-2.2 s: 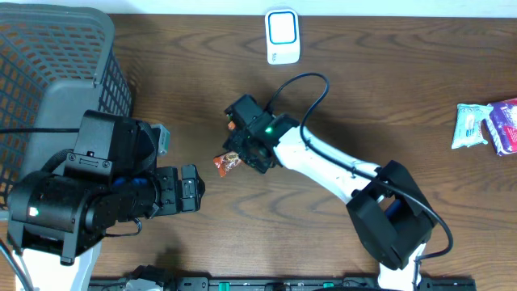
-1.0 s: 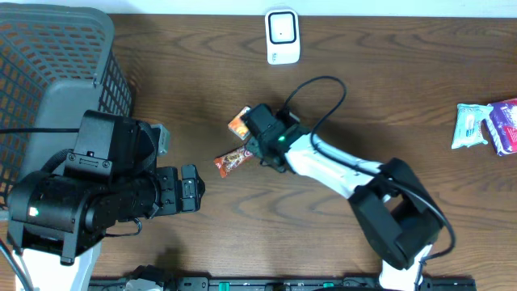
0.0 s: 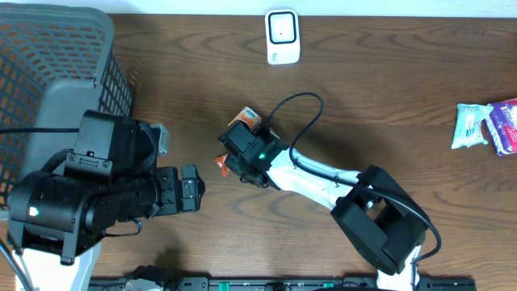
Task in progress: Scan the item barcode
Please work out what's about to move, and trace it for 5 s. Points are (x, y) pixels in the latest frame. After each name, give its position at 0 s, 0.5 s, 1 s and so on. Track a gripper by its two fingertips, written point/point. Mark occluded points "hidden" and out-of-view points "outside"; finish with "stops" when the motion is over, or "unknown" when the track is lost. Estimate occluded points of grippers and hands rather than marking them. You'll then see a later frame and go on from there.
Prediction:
red candy bar: (246, 153) (263, 143) (268, 140) (273, 138) (278, 135) (282, 131) (283, 131) (289, 138) stops
robot's right gripper: (236, 160)/(245, 168) (255, 152)/(255, 152) (277, 130)/(281, 131) (261, 129)/(286, 141) (268, 134)/(286, 144) (287, 136)/(287, 136) (282, 137)/(282, 137) (281, 148)/(307, 137) (276, 136)/(301, 129) (276, 131)/(298, 126) (284, 134)/(300, 132)

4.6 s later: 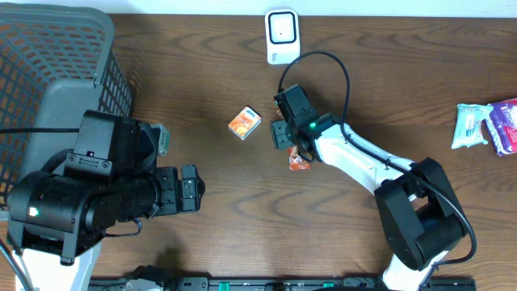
red candy bar: (290, 139) (291, 140) (291, 139) (291, 108) (286, 47) (282, 21) (288, 17) (314, 23) (377, 35) (439, 61) (449, 91)
robot's right gripper: (277, 131)/(299, 126) (285, 135)/(301, 133) (287, 135)/(298, 133) (289, 111)/(289, 111) (292, 35)/(292, 35) (276, 13)/(276, 13) (294, 18)/(294, 18) (287, 17)/(287, 17) (353, 26)/(353, 26) (460, 66)/(460, 66) (465, 90)/(503, 98)

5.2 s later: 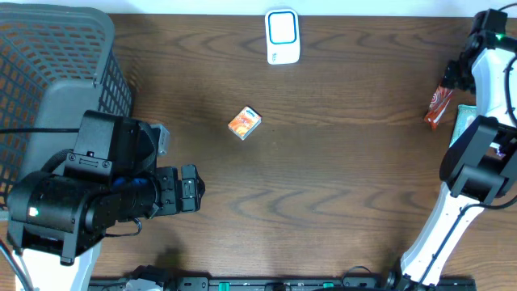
red candy bar: (439, 99) (439, 99) (444, 102) (448, 105) (452, 107) stops
robot's right gripper: (457, 84)/(498, 93) (442, 61)/(459, 66) (435, 104)/(449, 109) (458, 106)/(481, 115) (391, 65)/(410, 81) (305, 74)/(331, 81) (241, 97)/(269, 90) (235, 110)/(267, 102) (242, 116)/(263, 112) (248, 116)/(260, 113) (249, 119)/(249, 119)

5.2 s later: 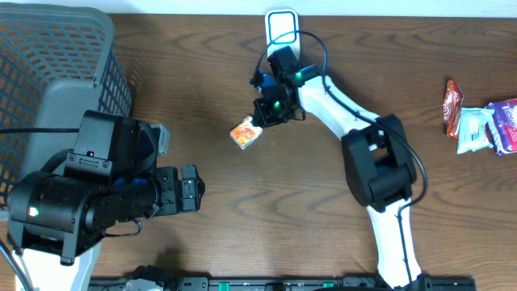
small orange and white packet: (246, 133) (247, 133) (247, 133) (247, 133) (251, 139) (251, 139) (251, 139) (252, 143) stops
robot's right gripper: (254, 122)/(254, 122) (271, 104)/(274, 103) (241, 101)/(253, 96) (237, 117)/(249, 111) (250, 132)/(262, 126) (245, 109)/(248, 107) (246, 118)/(248, 117) (268, 142)/(273, 139) (251, 136)/(267, 123) (245, 139)/(258, 128) (248, 141)/(249, 141)

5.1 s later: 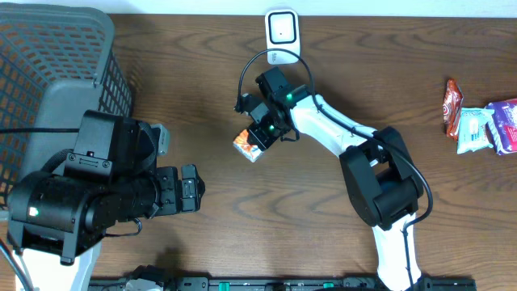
small orange and white packet: (250, 145) hidden hidden hidden hidden hidden hidden (297, 116) hidden (270, 118) (270, 118)
robot's right gripper: (252, 140)/(252, 140) (288, 114)/(288, 114) (315, 112)/(315, 112) (289, 109)/(291, 109) (286, 113)/(302, 109) (277, 116)/(296, 111) (275, 116)/(290, 113) (287, 114)/(294, 113) (278, 111)/(278, 111) (268, 106)/(268, 106) (255, 116)/(267, 113)

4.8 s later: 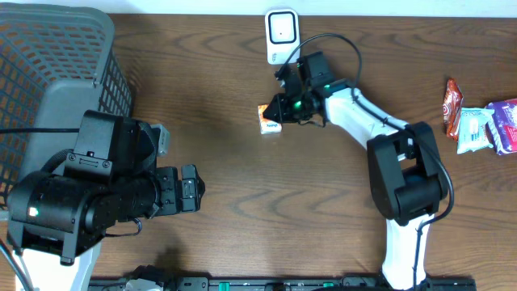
small orange and white packet: (270, 118) hidden (270, 118) (269, 112) (270, 111) (273, 121) (282, 124) (285, 129) (285, 129) (284, 129) (279, 126)
robot's right gripper: (264, 114)/(267, 114) (246, 117)/(266, 111) (255, 118)/(273, 113) (264, 111)/(264, 111) (270, 99)/(270, 99) (269, 116)/(269, 116) (283, 117)/(285, 119) (297, 108)/(313, 115) (284, 113)/(303, 118) (276, 126)/(289, 128) (276, 123)/(277, 123)

